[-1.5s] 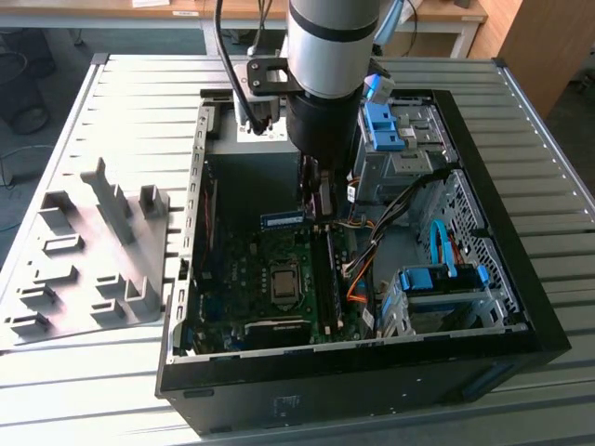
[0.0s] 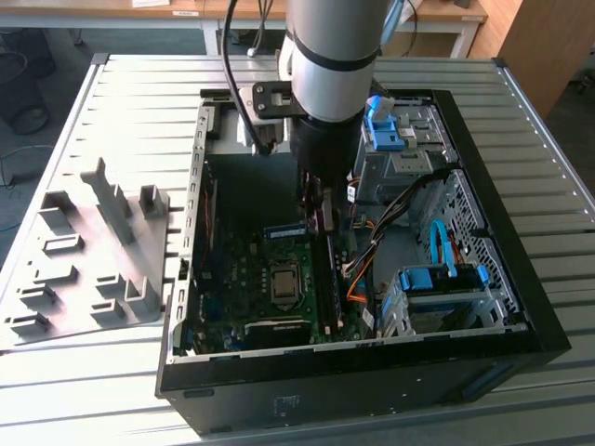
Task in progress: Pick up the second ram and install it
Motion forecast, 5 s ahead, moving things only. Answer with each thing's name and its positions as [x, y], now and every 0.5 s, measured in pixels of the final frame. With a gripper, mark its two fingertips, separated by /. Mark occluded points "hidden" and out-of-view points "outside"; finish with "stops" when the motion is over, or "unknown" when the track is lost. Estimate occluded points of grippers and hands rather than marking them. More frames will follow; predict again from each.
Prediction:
blue RAM stick: [308, 229] [308, 232] [309, 236] [309, 240] stops
black robot gripper: [311, 231]/[310, 224] [311, 235]/[310, 227] [312, 238]/[311, 231] [312, 242]/[311, 234] stops

